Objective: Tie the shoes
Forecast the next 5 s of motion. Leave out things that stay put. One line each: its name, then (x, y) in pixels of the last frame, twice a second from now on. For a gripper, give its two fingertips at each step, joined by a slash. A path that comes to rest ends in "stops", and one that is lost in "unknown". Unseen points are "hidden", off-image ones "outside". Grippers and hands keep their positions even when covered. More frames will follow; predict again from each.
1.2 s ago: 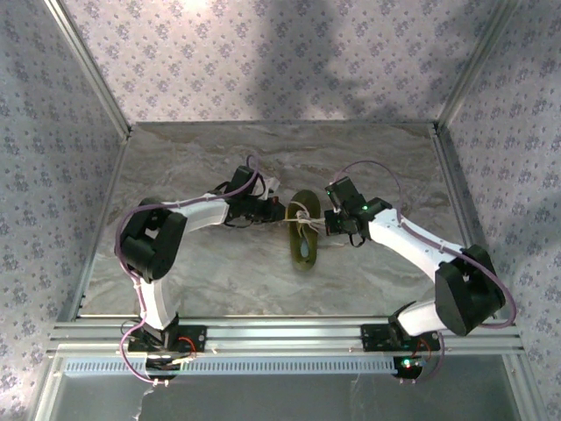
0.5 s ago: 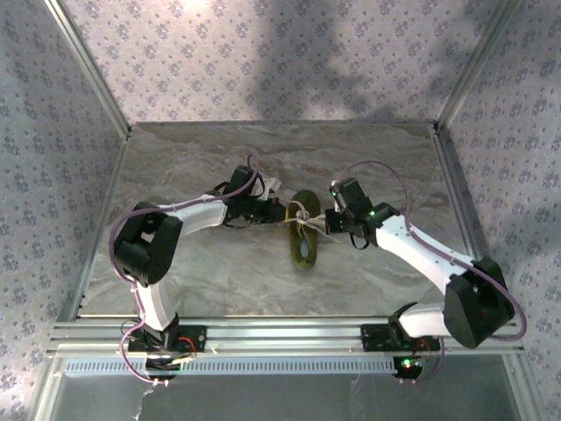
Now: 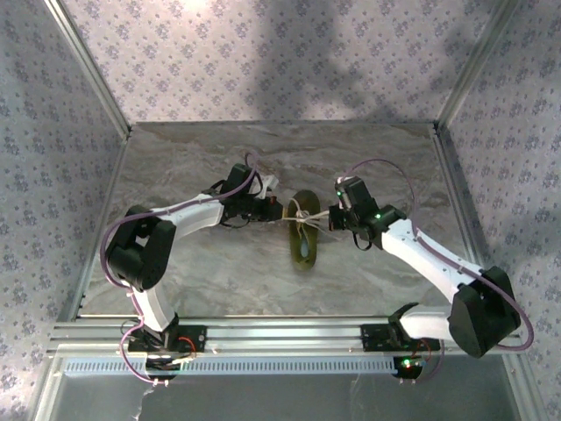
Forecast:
robot's left gripper: (284, 214)/(284, 214) (278, 216)/(278, 216) (277, 217)/(277, 217) (277, 217)/(277, 217) (279, 213)/(279, 213) (279, 214)/(279, 214) (279, 214)/(279, 214) (275, 213)/(275, 213) (270, 214)/(270, 214) (269, 215)/(270, 215) (216, 190)/(244, 189)
robot's right gripper: (338, 212)/(338, 212) (346, 217)/(347, 217) (322, 223)/(334, 220) (309, 218)/(322, 211) (312, 225)/(323, 217) (315, 225)/(319, 222) (316, 220)/(317, 220) (322, 217)/(322, 217) (333, 212)/(333, 212) (334, 213)/(334, 213) (356, 181)/(389, 184)

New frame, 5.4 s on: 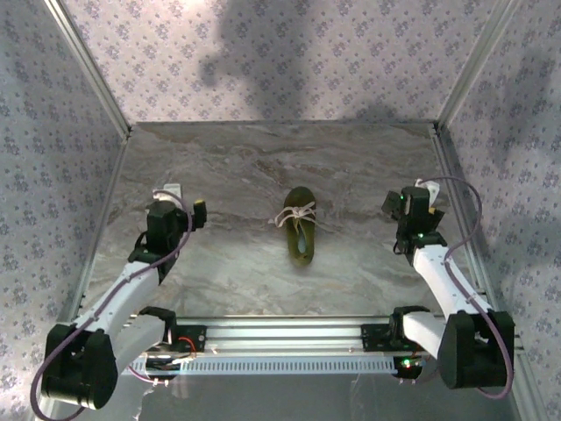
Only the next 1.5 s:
robot's right gripper: (397, 196)/(428, 209) (384, 203)/(416, 208) (373, 204)/(403, 204) (374, 201)/(403, 201)

